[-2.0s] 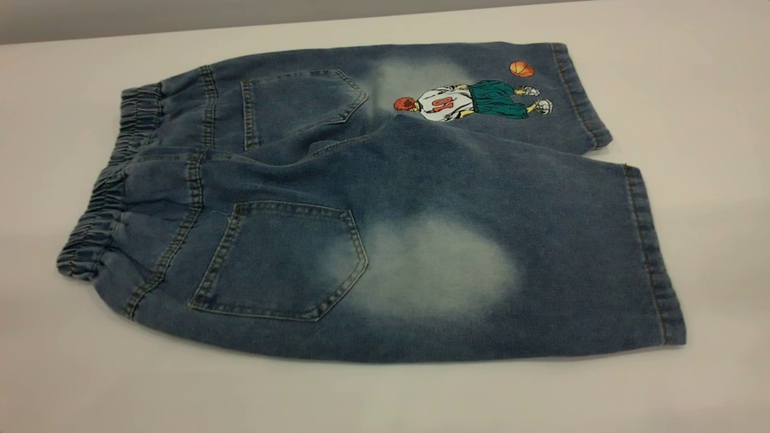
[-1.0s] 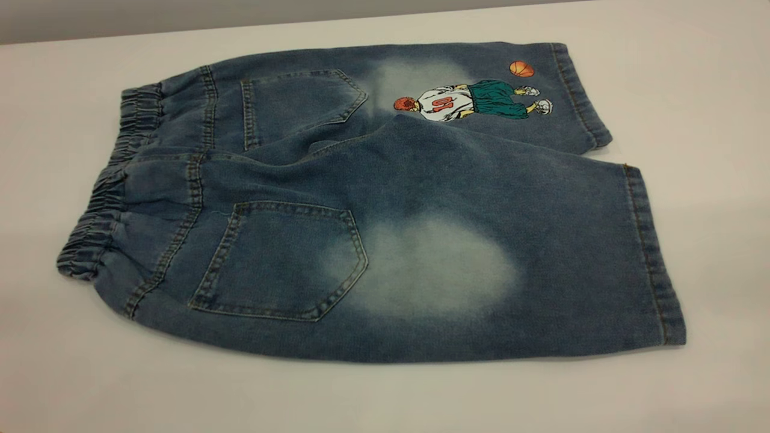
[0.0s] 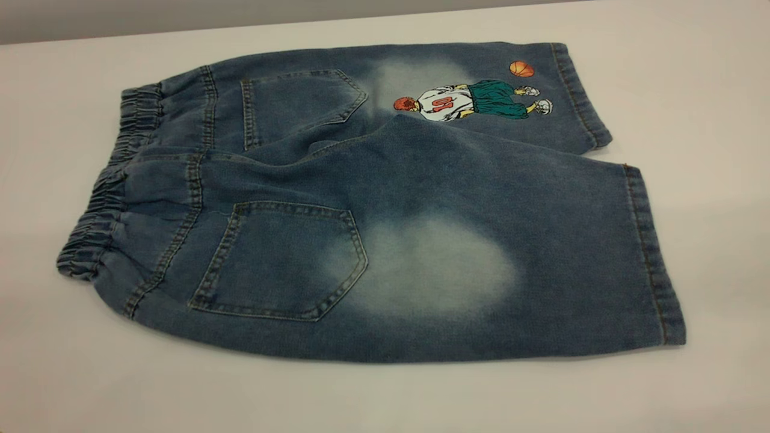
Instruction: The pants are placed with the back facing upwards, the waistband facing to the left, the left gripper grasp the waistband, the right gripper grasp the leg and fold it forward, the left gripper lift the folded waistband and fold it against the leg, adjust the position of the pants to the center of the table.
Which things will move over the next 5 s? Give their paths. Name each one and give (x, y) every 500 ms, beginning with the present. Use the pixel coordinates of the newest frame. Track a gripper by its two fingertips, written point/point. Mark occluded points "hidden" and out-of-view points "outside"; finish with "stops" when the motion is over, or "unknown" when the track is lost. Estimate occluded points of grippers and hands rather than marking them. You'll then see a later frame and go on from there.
robot's right gripper: outside outside outside (629, 95)/(641, 144) (604, 243)/(628, 273) (633, 266)/(653, 298) (654, 334)/(681, 365) (636, 352)/(660, 382) (625, 320)/(648, 348) (616, 279)/(637, 308) (604, 248)/(621, 279)

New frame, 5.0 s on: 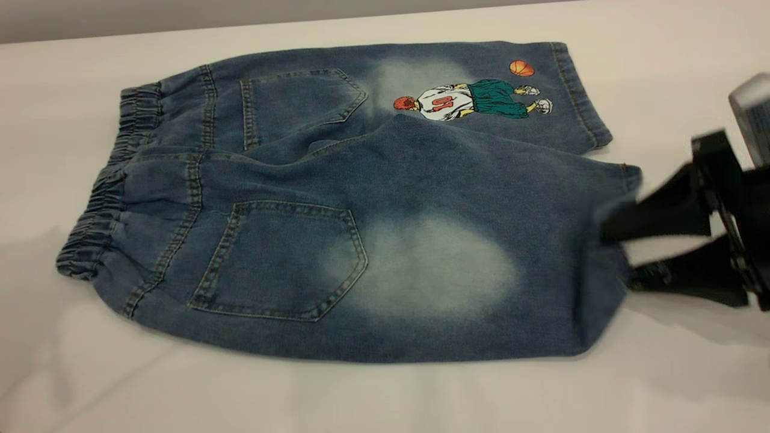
blue denim shorts: (363, 203) (361, 202) (371, 205) (376, 208) (387, 208) stops
robot's right gripper: (601, 239)/(616, 272) (606, 257)/(623, 288) (592, 195)/(599, 233) (630, 302)/(654, 325) (662, 231)/(683, 251) (677, 285)/(702, 310) (690, 331)/(721, 353) (674, 328)/(703, 353) (635, 283)/(656, 314) (633, 282)/(651, 308) (644, 308)/(646, 310)

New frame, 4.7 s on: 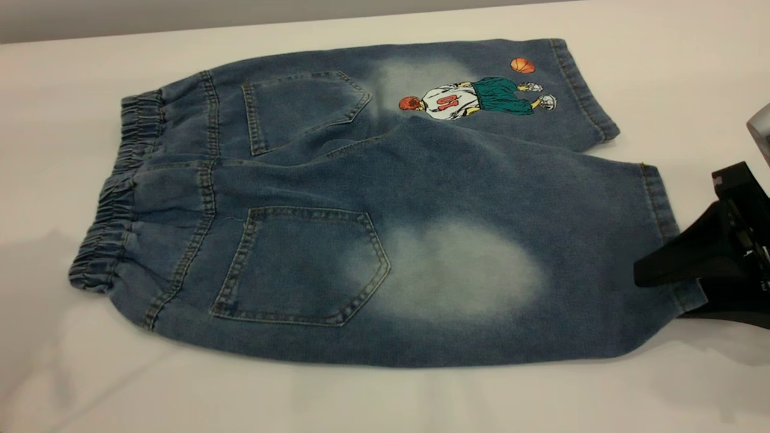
blue denim shorts: (385, 207) (385, 207) (384, 207) (384, 207) (384, 207) (384, 207) (384, 207) (384, 207) (384, 207) (383, 205) (372, 196)
robot's left gripper: outside outside outside/(19, 154) (11, 252)/(67, 233) (64, 272)/(115, 260) (72, 311)/(124, 299) (67, 319)/(120, 307) (63, 302)/(115, 291) (67, 310)/(118, 300) (83, 297)/(114, 291) (88, 276)/(105, 272)
robot's right gripper: (636, 288)/(650, 309) (645, 307)/(645, 308) (643, 307)/(644, 308) (643, 307)/(644, 308) (643, 307)/(644, 308) (642, 307)/(643, 308) (643, 308)/(643, 309) (643, 309)/(644, 310) (643, 309)/(643, 310) (642, 308)/(643, 309) (627, 275)/(627, 276)

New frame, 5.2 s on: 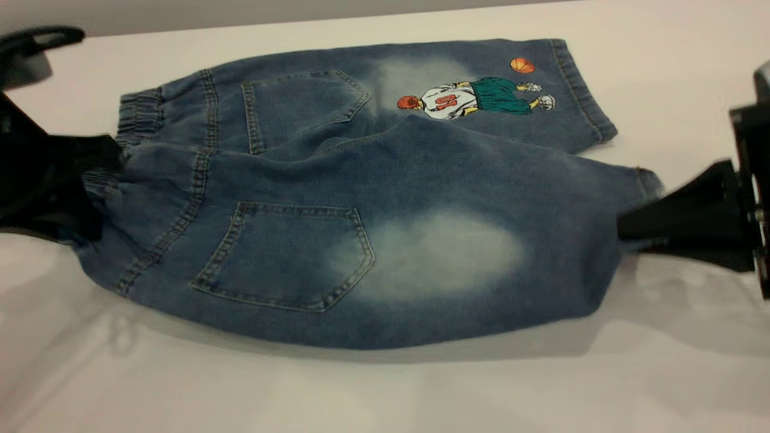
blue denim shorts: (366, 191) (340, 205) (304, 215) (304, 186) (303, 168) (298, 156) (292, 146) (286, 138) (279, 130) (273, 122) (268, 116)
robot's left gripper: (74, 260)/(92, 256) (30, 246)/(50, 241) outside/(17, 233) outside outside outside outside/(12, 147) outside/(17, 126) (22, 117)/(41, 117) (52, 105)/(70, 106) (59, 80)/(77, 80)
robot's right gripper: (621, 250)/(622, 252) (659, 200)/(660, 201) (646, 216)/(646, 217) (620, 196)/(620, 197) (583, 145)/(584, 146) (545, 83)/(546, 83) (524, 28)/(525, 29) (483, 19)/(483, 19) (455, 31)/(455, 31) outside outside

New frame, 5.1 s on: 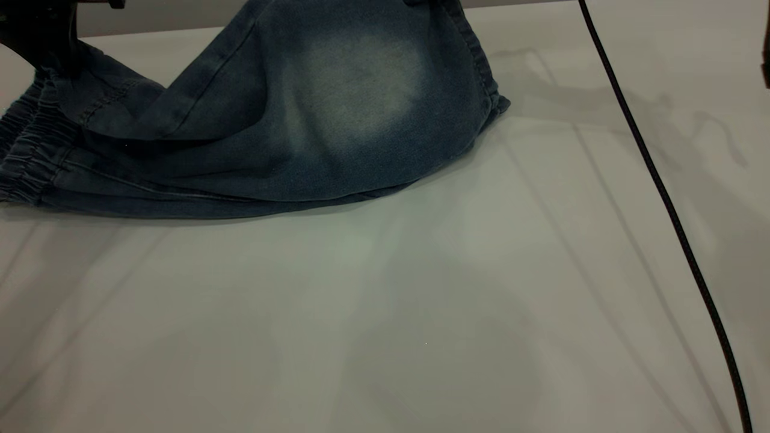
blue denim shorts: (267, 115) (260, 127) (255, 137) stops
robot's left gripper: (59, 81)/(76, 81) (58, 89)/(75, 90) (39, 83)/(89, 87) outside/(19, 28) outside outside outside outside outside outside/(30, 146) outside/(49, 171)
robot's right gripper: outside (416, 5)/(440, 14) (414, 3)/(440, 15) (378, 31)/(407, 41) outside outside outside outside stops

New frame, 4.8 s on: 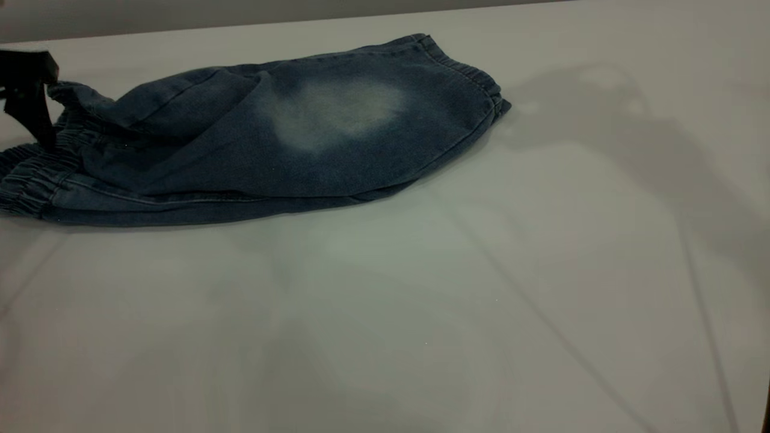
blue denim shorts: (255, 137) (255, 137) (260, 137) (262, 137) (262, 137) (262, 134) (260, 121) (256, 115) (253, 120) (259, 116) (277, 112)
robot's left gripper: outside/(42, 155) (16, 182)/(70, 170) (61, 171)/(109, 153) (68, 172)/(102, 160) (81, 166)/(88, 164) (81, 141)/(88, 139) (82, 105)/(89, 102) (99, 6)/(106, 3) outside outside outside
robot's right gripper: outside outside outside outside outside (281, 124)/(313, 105) (316, 157)/(341, 132) (269, 196)/(296, 171) (264, 142)/(293, 117) (389, 77)/(419, 58) (405, 147)/(433, 130)

